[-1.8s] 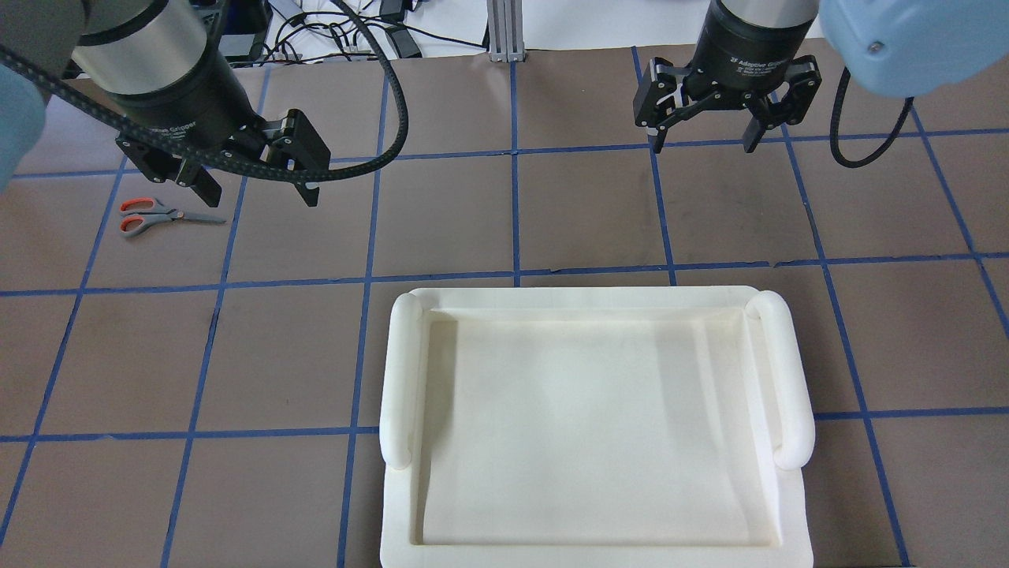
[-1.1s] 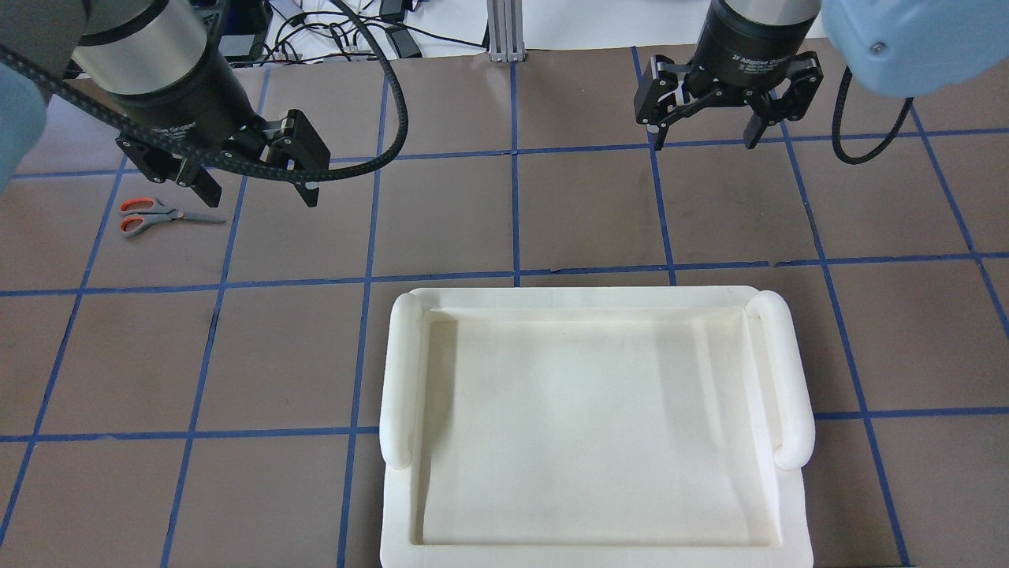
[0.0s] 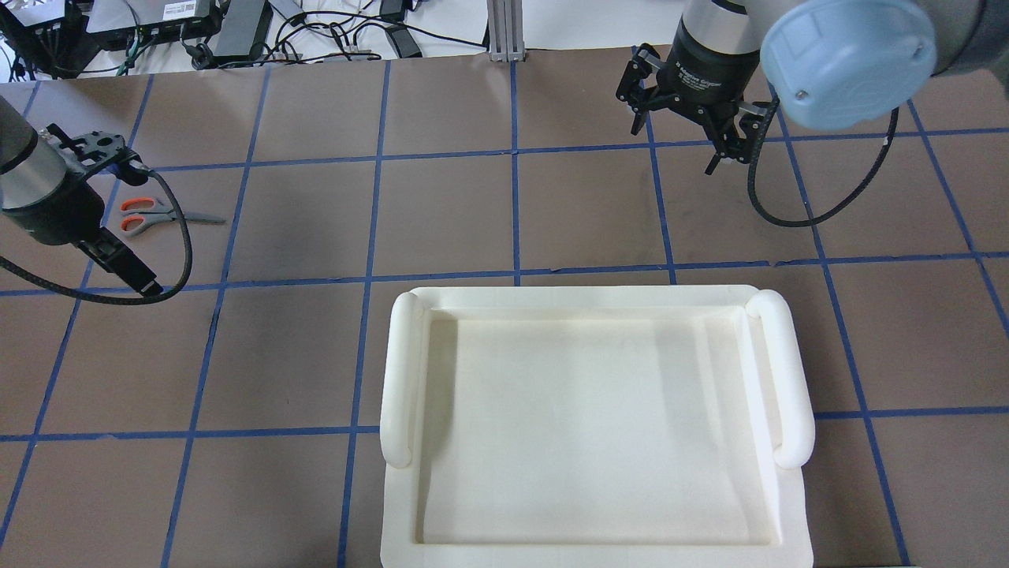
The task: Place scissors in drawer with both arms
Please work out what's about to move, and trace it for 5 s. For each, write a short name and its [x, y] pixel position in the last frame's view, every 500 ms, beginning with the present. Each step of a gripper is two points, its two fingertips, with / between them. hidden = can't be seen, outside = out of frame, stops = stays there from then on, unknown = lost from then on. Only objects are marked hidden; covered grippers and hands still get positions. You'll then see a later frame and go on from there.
robot's left gripper: [119, 264]/[158, 295] [152, 239]/[156, 287] [165, 211]/[151, 259] [165, 199]/[149, 245] [172, 207]/[160, 251] [177, 208]/[165, 250] [177, 217]/[169, 246] [174, 216]/[167, 243] stops
robot's right gripper: [640, 132]/[706, 168] [600, 164]/[639, 215] [575, 204]/[595, 255] [557, 235]/[568, 284] [557, 252]/[568, 299] [556, 261]/[567, 307] [558, 267]/[569, 313] [556, 274]/[568, 318] [552, 278]/[563, 322] stops

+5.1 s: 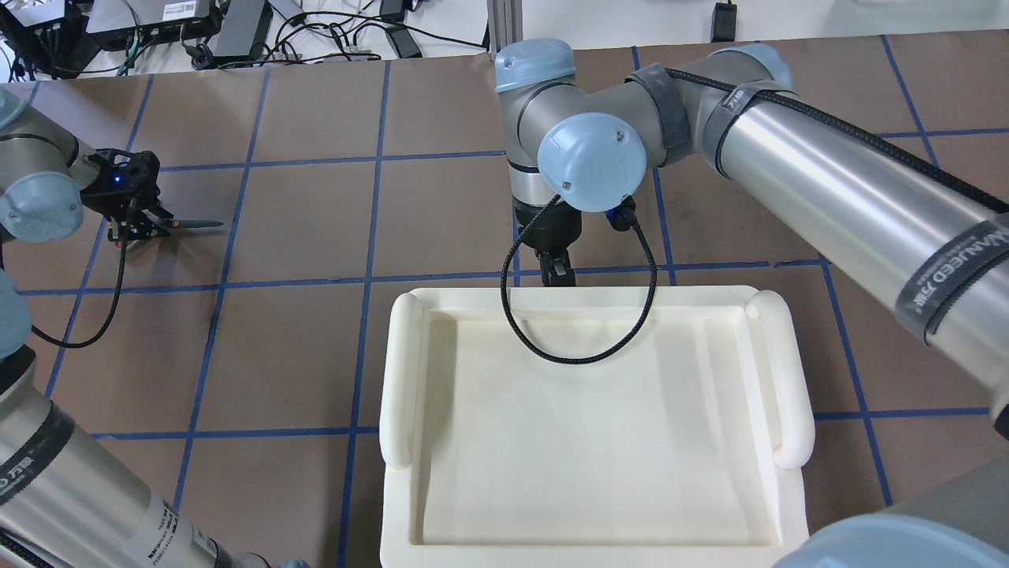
orange-handled scissors: [164, 226] [147, 221] [141, 229] [136, 238] [180, 231] [198, 210] [205, 199] stops
wooden drawer with white handle: hidden hidden hidden hidden [566, 344] [566, 326] [566, 308] [566, 294] [566, 282] [566, 271] [566, 262]
robot's left gripper: [171, 220]/[168, 235] [161, 215]/[157, 230] [156, 208]/[152, 225] [158, 226]/[152, 247] [203, 224]/[198, 246] [223, 192]/[220, 215] stops
robot's right gripper: [553, 284]/[565, 327] [552, 287]/[564, 329] [548, 281]/[563, 323] [544, 270]/[562, 312] [542, 252]/[562, 295] [542, 230]/[563, 271] [542, 216]/[565, 257] [540, 203]/[563, 242] [540, 192]/[563, 231] [543, 180]/[568, 218] [541, 173]/[566, 211]

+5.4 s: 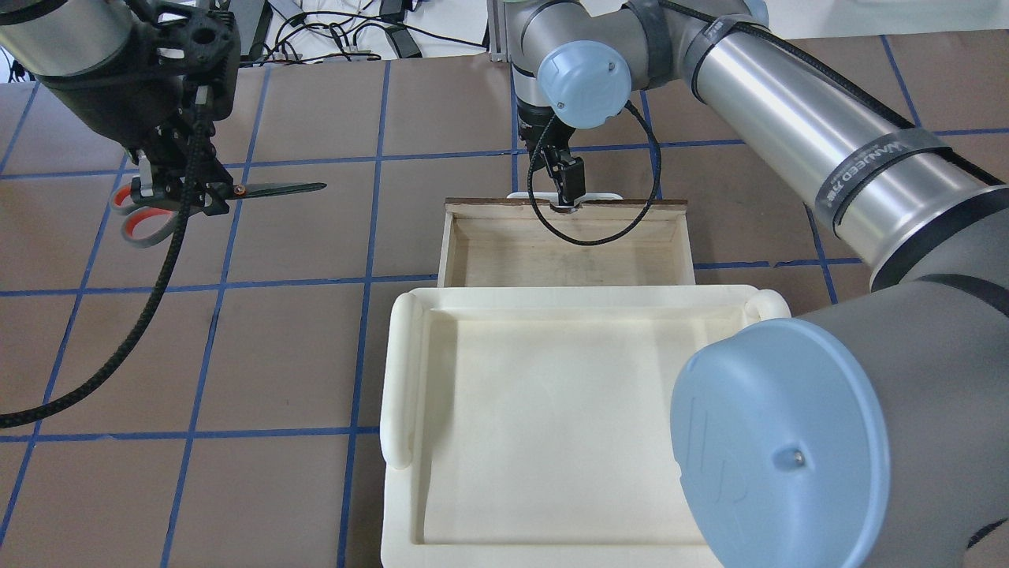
orange-handled scissors: [203, 199] [202, 200] [210, 201] [322, 209] [434, 216] [508, 241] [546, 273] [555, 288] [557, 306] hidden hidden
robot's left gripper: [226, 188]/[223, 212] [224, 189]/[221, 213] [224, 189]/[221, 213] [290, 195]/[287, 217] [430, 199]/[429, 218] [525, 237]/[525, 256] [557, 268]/[557, 287] [568, 284]/[568, 303] [570, 269]/[569, 318] [550, 233]/[552, 287] [498, 161]/[509, 216]
robot's right gripper: [541, 170]/[567, 207] [543, 165]/[569, 203] [548, 154]/[580, 194] [589, 121]/[652, 147] [650, 92]/[728, 103] [666, 92]/[747, 91] [704, 84]/[786, 79] [738, 69]/[821, 67] [738, 71]/[821, 70] [738, 74]/[821, 73] [720, 81]/[802, 80]

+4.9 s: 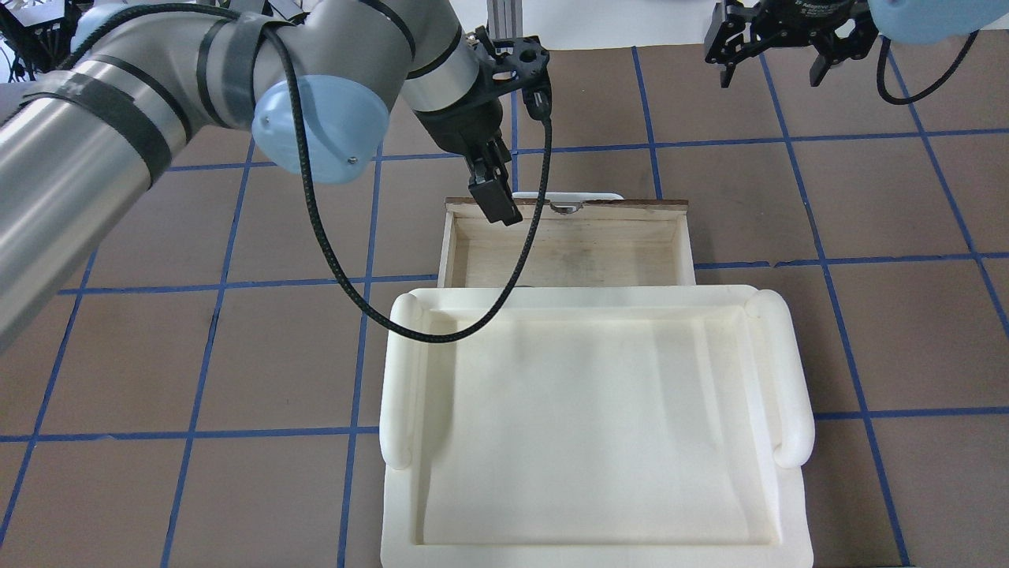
robot's left gripper: [505, 167]/[515, 221] [380, 150]/[408, 201] [228, 134]/[290, 174] [176, 133]/[264, 135] [223, 148]/[312, 131] [221, 143]/[310, 124] [221, 150]/[310, 140] [219, 148]/[308, 145] stops
robot's right gripper: [726, 80]/[808, 79] [658, 101]/[740, 98] [651, 127]/[734, 124] [665, 132]/[748, 128] [670, 137]/[754, 132] [675, 131]/[762, 127] [676, 130]/[763, 126] [675, 130]/[762, 125] [675, 131]/[762, 126] [689, 127]/[776, 123] [694, 126]/[781, 123]

